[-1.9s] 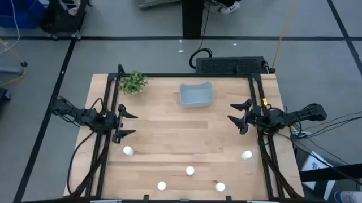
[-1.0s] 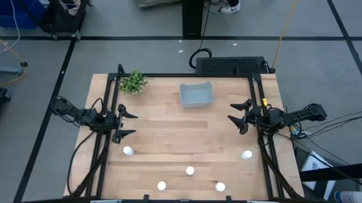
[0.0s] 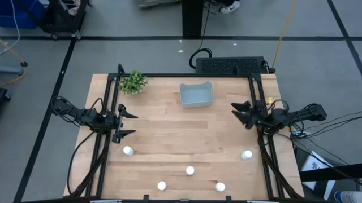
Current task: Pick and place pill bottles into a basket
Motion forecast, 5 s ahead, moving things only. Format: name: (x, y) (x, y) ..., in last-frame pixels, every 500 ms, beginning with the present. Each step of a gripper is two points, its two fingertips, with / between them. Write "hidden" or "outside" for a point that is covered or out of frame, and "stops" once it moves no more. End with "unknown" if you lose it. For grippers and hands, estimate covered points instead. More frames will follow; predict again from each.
robot's left gripper: (138, 118)/(136, 131) (138, 114)/(136, 126) (137, 110)/(134, 118) (134, 107)/(129, 109) (135, 106)/(130, 106) (138, 109)/(133, 110) (139, 112)/(134, 112) (139, 114)/(134, 114) (139, 119)/(133, 120) (140, 120)/(135, 121) (140, 123)/(134, 124)
robot's right gripper: (231, 111)/(230, 105) (237, 98)/(234, 100) (237, 99)/(233, 101) (228, 107)/(228, 107) (213, 122)/(213, 122) (190, 157)/(191, 151) (182, 180)/(183, 171) (175, 171)/(178, 163) (188, 166)/(193, 157) (191, 174)/(194, 165) (189, 174)/(192, 164)

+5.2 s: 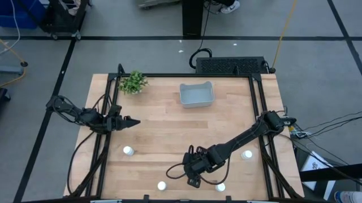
robot's right gripper: (190, 175)/(193, 165) (188, 176)/(191, 166) (187, 176)/(190, 166) (185, 177)/(188, 168) (182, 177)/(185, 168) (181, 176)/(184, 166) (180, 175)/(183, 165) (181, 177)/(183, 167) (181, 178)/(183, 169) (181, 176)/(182, 170) (181, 165)/(183, 159)

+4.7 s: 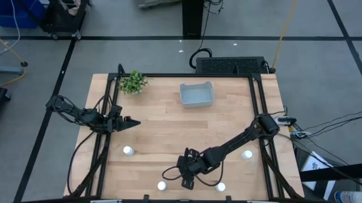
robot's left gripper: (141, 123)/(135, 125) (140, 123)/(135, 125) (140, 122)/(135, 123) (140, 122)/(135, 123) (140, 122)/(135, 123) (140, 122)/(135, 123) (140, 121)/(135, 122) (140, 120)/(135, 121) (140, 120)/(135, 121) (140, 120)/(135, 120) (132, 106)/(123, 109)
robot's right gripper: (181, 174)/(183, 168) (182, 153)/(184, 148) (190, 109)/(194, 104) (196, 81)/(201, 78) (198, 86)/(202, 84) (203, 85)/(207, 83) (201, 84)/(205, 82) (200, 87)/(203, 84) (198, 88)/(204, 84) (196, 82)/(205, 77) (197, 78)/(204, 76)

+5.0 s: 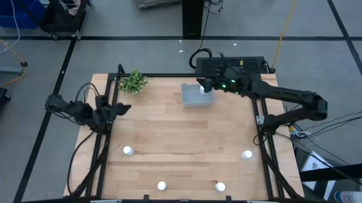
robot's left gripper: (132, 106)/(123, 109) (133, 115)/(135, 125) (118, 131)/(127, 140) (120, 142)/(129, 150) (120, 144)/(129, 151) (120, 146)/(129, 153) (125, 148)/(133, 154) (126, 149)/(131, 153) (127, 149)/(131, 153) (134, 148)/(139, 152) (149, 140)/(154, 143)
robot's right gripper: (197, 78)/(204, 76) (205, 85)/(207, 81) (206, 86)/(207, 81) (207, 89)/(207, 84) (207, 90)/(207, 85) (207, 90)/(207, 85) (207, 89)/(208, 83) (207, 89)/(208, 83) stops

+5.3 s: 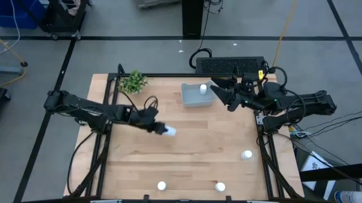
white pill bottle: (169, 131) (176, 99) (184, 75) (193, 78) (189, 80) hidden hidden hidden hidden hidden hidden
robot's left gripper: (165, 128)/(169, 129) (174, 91)/(177, 90) (181, 73)/(184, 72) (187, 77)/(191, 78) (184, 79)/(188, 81) (186, 85)/(189, 89) (186, 91)/(188, 95) (186, 91)/(188, 95) (189, 90)/(191, 94) (184, 95)/(186, 99) (185, 96)/(187, 101)
robot's right gripper: (212, 85)/(212, 77) (235, 78)/(231, 70) (248, 71)/(243, 61) (244, 72)/(241, 62) (240, 73)/(238, 64) (239, 71)/(239, 62) (238, 72)/(237, 63) (236, 73)/(236, 64) stops

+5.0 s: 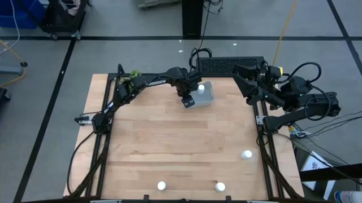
robot's left gripper: (185, 96)/(187, 101) (185, 95)/(189, 101) (188, 86)/(193, 94) (192, 73)/(197, 81) (184, 101)/(185, 112) (169, 111)/(168, 123) (172, 115)/(170, 128) stops
robot's right gripper: (234, 74)/(235, 65) (233, 75)/(234, 66) (235, 75)/(234, 66) (229, 89)/(226, 81) (223, 131)/(218, 120) (219, 158)/(221, 149) (245, 145)/(256, 141) (246, 154)/(257, 150) (243, 156)/(254, 152) (243, 158)/(252, 154) (245, 157)/(250, 155)

